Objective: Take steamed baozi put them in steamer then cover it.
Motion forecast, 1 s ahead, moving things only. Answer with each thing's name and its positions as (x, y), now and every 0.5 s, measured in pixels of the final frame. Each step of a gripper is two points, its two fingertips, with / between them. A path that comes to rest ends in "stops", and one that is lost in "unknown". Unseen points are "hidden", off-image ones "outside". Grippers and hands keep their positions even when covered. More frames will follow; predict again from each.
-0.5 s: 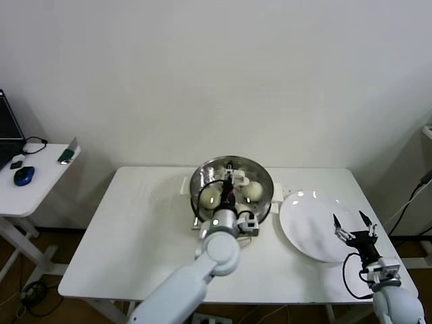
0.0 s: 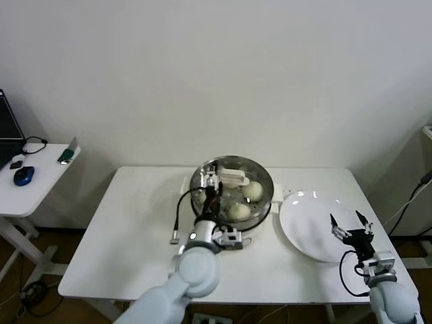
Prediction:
robot's left gripper: (216, 161)/(221, 181) (151, 177)/(170, 194) (122, 206)/(150, 214)
robot's right gripper: (358, 211)/(332, 214) (352, 212)/(326, 216) (347, 215)/(321, 219)

